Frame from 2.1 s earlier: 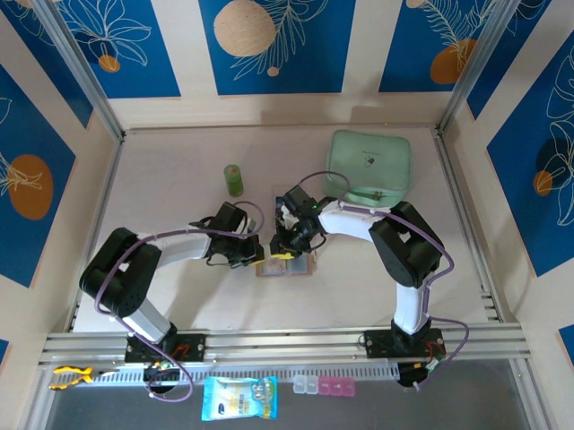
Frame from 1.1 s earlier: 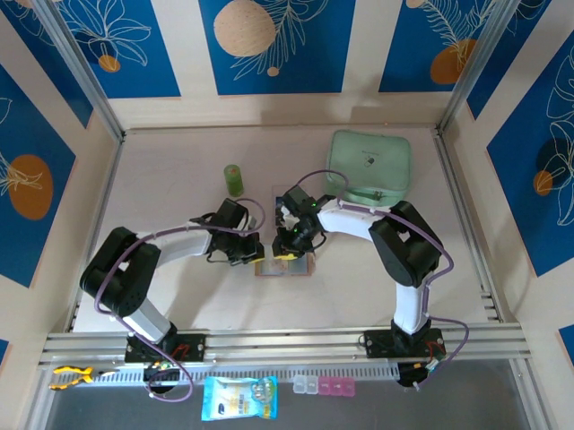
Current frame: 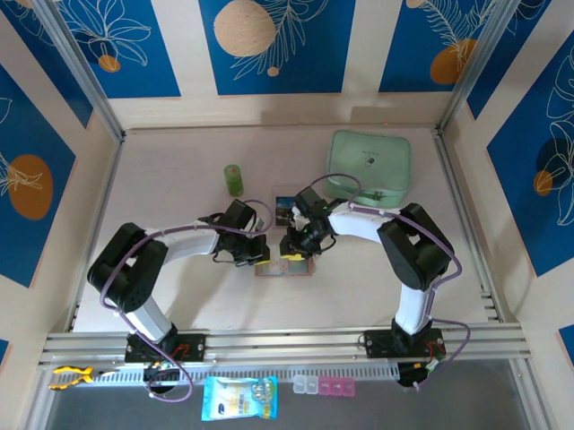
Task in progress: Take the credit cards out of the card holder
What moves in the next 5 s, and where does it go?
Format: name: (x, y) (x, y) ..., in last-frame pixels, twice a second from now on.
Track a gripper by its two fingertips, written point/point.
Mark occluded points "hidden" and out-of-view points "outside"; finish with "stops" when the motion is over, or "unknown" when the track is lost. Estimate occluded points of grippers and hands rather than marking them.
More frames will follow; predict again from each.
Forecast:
white patterned credit card: (277, 260) (277, 260) (278, 259) (278, 258) (284, 257) (295, 254) (298, 228) (298, 201) (296, 183) (291, 186) (291, 188)
robot's left gripper: (268, 260)/(269, 260) (268, 260)/(268, 260) (268, 261)/(268, 260) (268, 261)/(268, 261) (268, 261)/(268, 260) (268, 260)/(268, 260) (264, 248)/(266, 247) (249, 240)/(252, 239) (243, 239)/(245, 237) stops
robot's right gripper: (284, 256)/(291, 257) (283, 257)/(290, 259) (283, 258)/(290, 259) (282, 257)/(286, 259) (288, 255)/(290, 255) (300, 252)/(300, 252) (304, 228)/(304, 228) (304, 203)/(304, 202) (300, 179)/(300, 179) (298, 187)/(299, 183) (293, 178)/(295, 173)

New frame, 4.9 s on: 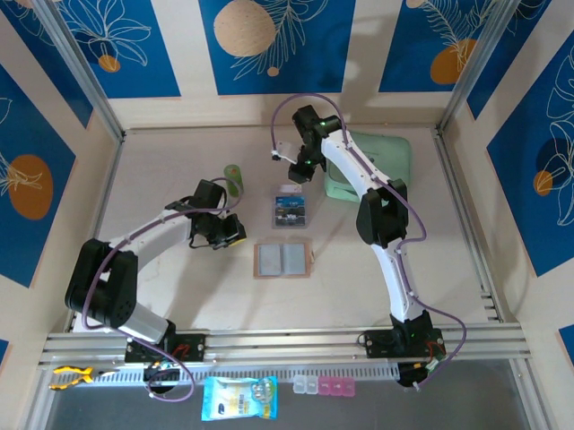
robot's left gripper: (241, 239)/(244, 238) (241, 239)/(244, 238) (241, 239)/(244, 238) (241, 239)/(244, 238) (241, 239)/(244, 238) (242, 239)/(245, 238) (245, 239)/(248, 237) (249, 246)/(252, 245) (249, 247)/(252, 246) (249, 247)/(252, 245) (258, 253)/(260, 252)
robot's right gripper: (294, 180)/(296, 175) (289, 180)/(291, 174) (290, 186)/(293, 180) (288, 179)/(290, 173) (288, 181)/(291, 175) (291, 185)/(293, 180) (296, 182)/(300, 177) (313, 202)/(318, 198) (311, 202)/(317, 198) (307, 194)/(313, 191) (296, 206)/(301, 205)

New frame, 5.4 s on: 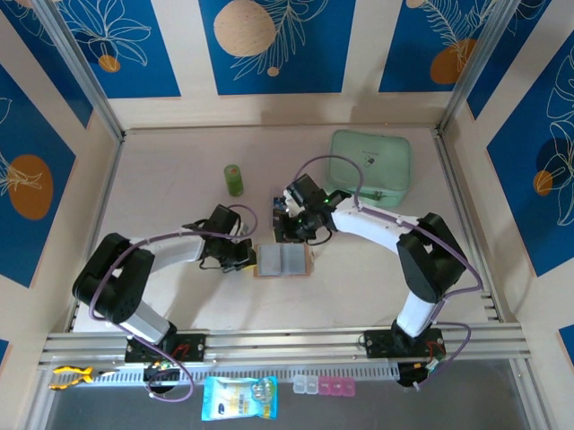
robot's left gripper: (255, 264)/(256, 264) (256, 264)/(257, 264) (257, 264)/(257, 264) (256, 264)/(257, 264) (255, 263)/(257, 262) (264, 260)/(270, 257) (267, 260)/(272, 258) (272, 257)/(277, 255) (289, 254)/(295, 252) (294, 254)/(304, 250) (288, 243)/(297, 240)
robot's right gripper: (279, 239)/(281, 239) (273, 253)/(279, 254) (272, 258)/(279, 259) (277, 258)/(283, 260) (279, 258)/(285, 260) (280, 258)/(286, 260) (280, 257)/(285, 260) (282, 248)/(289, 251) (299, 239)/(306, 241) (309, 238)/(316, 241) (305, 247)/(313, 250)

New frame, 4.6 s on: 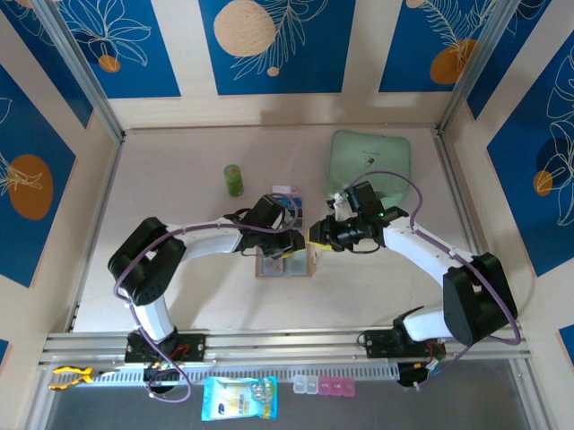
robot's left gripper: (293, 253)/(304, 249) (283, 243)/(290, 240) (264, 246)/(266, 245) (264, 257)/(264, 256) (263, 262)/(263, 261) (263, 262)/(263, 261) (261, 262)/(262, 261) (261, 261)/(262, 261) (260, 262)/(261, 261) (270, 256)/(270, 256) (270, 262)/(271, 262)
robot's right gripper: (308, 240)/(316, 243) (303, 250)/(310, 253) (287, 245)/(293, 247) (280, 251)/(286, 253) (278, 256)/(283, 257) (278, 259)/(283, 261) (276, 260)/(280, 261) (277, 259)/(282, 261) (281, 259)/(287, 261) (284, 255)/(290, 256) (287, 259)/(293, 260)

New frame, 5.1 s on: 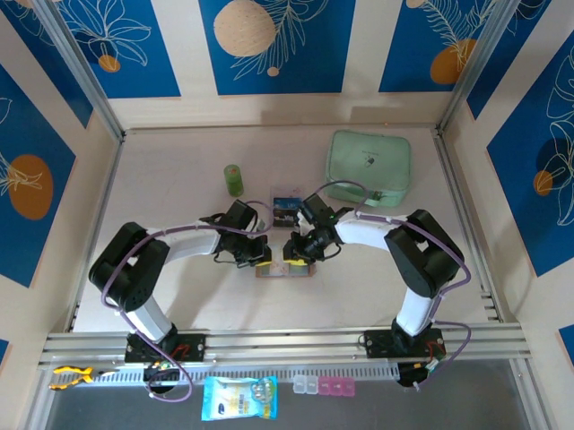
pale pink credit card: (279, 261) (280, 261) (286, 259) (294, 254) (296, 229) (296, 202) (292, 184) (291, 190) stops
robot's left gripper: (270, 262)/(270, 262) (270, 262)/(270, 262) (270, 262)/(270, 262) (270, 261)/(270, 261) (264, 254)/(264, 254) (253, 255)/(254, 255) (249, 255)/(249, 255) (246, 257)/(247, 257) (251, 260)/(252, 259) (259, 263)/(260, 263) (259, 264)/(260, 264)
robot's right gripper: (286, 260)/(293, 261) (285, 260)/(289, 261) (290, 258)/(292, 259) (299, 254)/(300, 254) (302, 229)/(302, 229) (304, 197)/(304, 197) (298, 184)/(298, 183) (296, 189)/(298, 184) (294, 189)/(297, 185) (284, 225)/(286, 225) (277, 251)/(284, 252)

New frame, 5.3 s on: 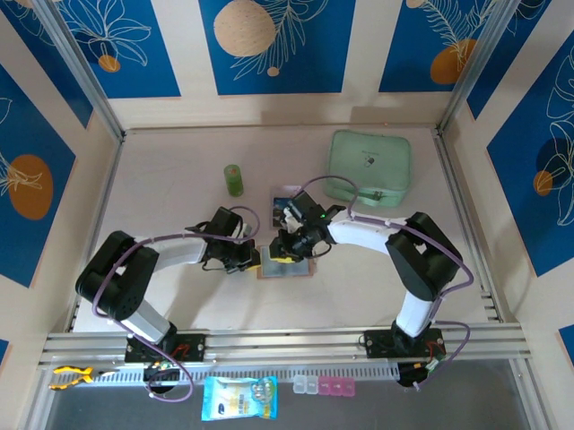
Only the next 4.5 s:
robot's left gripper: (260, 265)/(260, 265) (260, 265)/(260, 265) (259, 265)/(260, 265) (259, 265)/(260, 265) (258, 263)/(259, 263) (265, 260)/(271, 257) (268, 260)/(273, 258) (272, 258)/(276, 255) (279, 253)/(285, 250) (293, 254)/(300, 251)
robot's right gripper: (272, 258)/(279, 259) (268, 258)/(274, 260) (272, 261)/(279, 262) (277, 260)/(284, 262) (282, 260)/(287, 262) (282, 260)/(286, 262) (281, 260)/(286, 262) (281, 255)/(286, 257) (293, 245)/(299, 247) (306, 244)/(312, 246)

